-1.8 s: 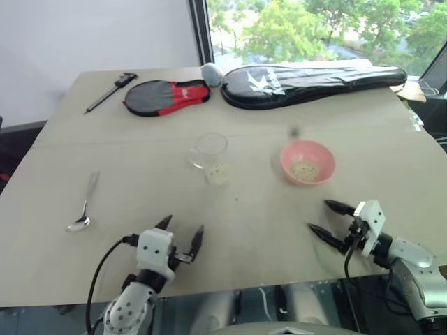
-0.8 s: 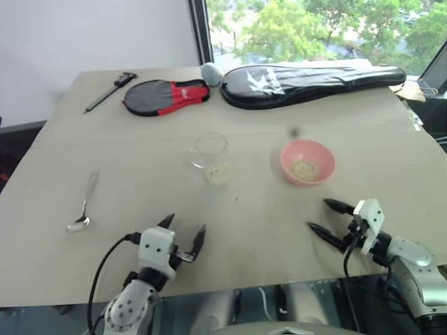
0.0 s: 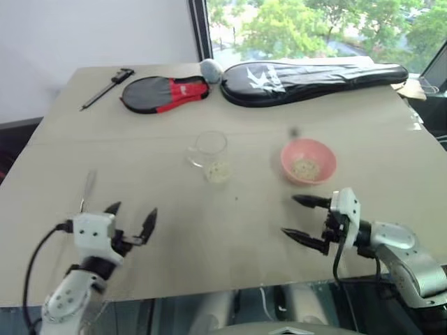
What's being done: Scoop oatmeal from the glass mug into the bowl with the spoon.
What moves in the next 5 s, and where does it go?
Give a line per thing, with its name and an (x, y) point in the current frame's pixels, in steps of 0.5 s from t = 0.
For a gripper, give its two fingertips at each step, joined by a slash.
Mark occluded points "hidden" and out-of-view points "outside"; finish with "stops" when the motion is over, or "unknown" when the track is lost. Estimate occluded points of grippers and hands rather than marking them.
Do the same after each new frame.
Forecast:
metal spoon: (84, 205) (84, 205) (79, 204) (77, 204) (77, 201) (79, 197) (79, 179) (167, 131) (209, 123) (214, 133) (217, 134)
left gripper: (121, 202)/(156, 207) (92, 191)/(129, 196) (57, 214)/(95, 213) (56, 212)/(93, 209) (65, 206)/(91, 203) (76, 201)/(87, 201) (79, 184)/(83, 186) (162, 136)/(165, 139) (203, 126)/(206, 129) (210, 134)/(213, 138) (214, 136)/(217, 140)
right gripper: (292, 197)/(281, 229) (275, 188)/(265, 225) (277, 188)/(267, 225) (275, 181)/(267, 221) (275, 176)/(267, 217) (274, 172)/(266, 213) (277, 156)/(267, 193) (260, 107)/(241, 126) (241, 85)/(226, 91) (229, 88)/(221, 92) (230, 91)/(223, 95)

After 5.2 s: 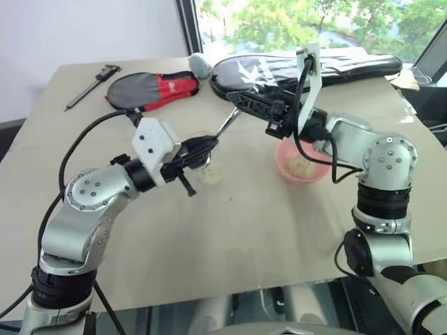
metal spoon: (219, 134) (219, 129) (231, 108) (250, 109) (269, 110) (281, 110) (281, 108) (273, 103) (265, 107) (255, 128) (245, 143)
glass mug: (206, 158) (206, 156) (207, 156) (207, 156) (207, 156) (209, 157) (211, 162) (222, 155) (226, 151) (233, 152) (241, 147)
left gripper: (215, 136)/(219, 140) (175, 108)/(199, 128) (121, 117)/(149, 129) (142, 127)/(166, 139) (164, 138)/(183, 148) (181, 144)/(196, 153) (191, 144)/(196, 148) (200, 136)/(203, 139) (202, 131)/(205, 135) (210, 133)/(213, 136) (220, 124)/(223, 128)
right gripper: (232, 91)/(226, 95) (244, 81)/(238, 84) (266, 61)/(261, 64) (285, 66)/(281, 69) (304, 70)/(300, 73) (317, 73)/(313, 76) (318, 70)/(314, 73) (310, 62)/(306, 65) (298, 64)/(294, 67) (275, 85)/(270, 89) (248, 109)/(244, 113)

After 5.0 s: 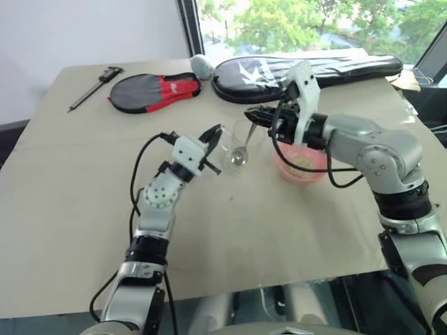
metal spoon: (245, 143) (241, 151) (254, 138) (275, 121) (292, 112) (311, 110) (324, 134) (297, 129) (270, 123) (255, 131) (248, 143)
glass mug: (241, 147) (240, 151) (242, 149) (251, 146) (256, 147) (256, 147) (239, 147) (238, 147) (238, 148) stops
left gripper: (220, 124)/(223, 128) (222, 127)/(224, 131) (225, 125)/(228, 129) (232, 123)/(234, 127) (239, 124)/(241, 128) (239, 124)/(241, 128) (219, 124)/(221, 128) (217, 126)/(220, 130) (216, 129)/(219, 133) (214, 131)/(219, 135) (210, 131)/(222, 141)
right gripper: (248, 109)/(244, 113) (245, 119)/(241, 123) (275, 96)/(270, 100) (302, 83)/(298, 87) (328, 74)/(323, 77) (350, 73)/(346, 76) (355, 99)/(350, 103) (326, 91)/(321, 94) (296, 82)/(291, 85) (274, 90)/(268, 93) (266, 93)/(257, 97)

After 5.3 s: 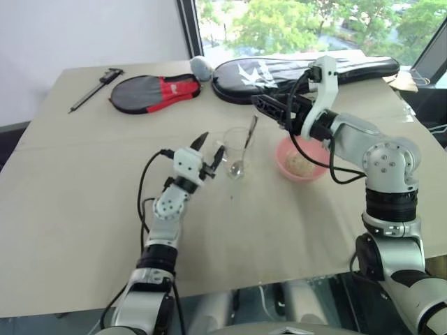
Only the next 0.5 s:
left gripper: (208, 132)/(223, 145) (195, 156)/(213, 167)
right gripper: (262, 95)/(251, 98) (309, 122)/(291, 132)

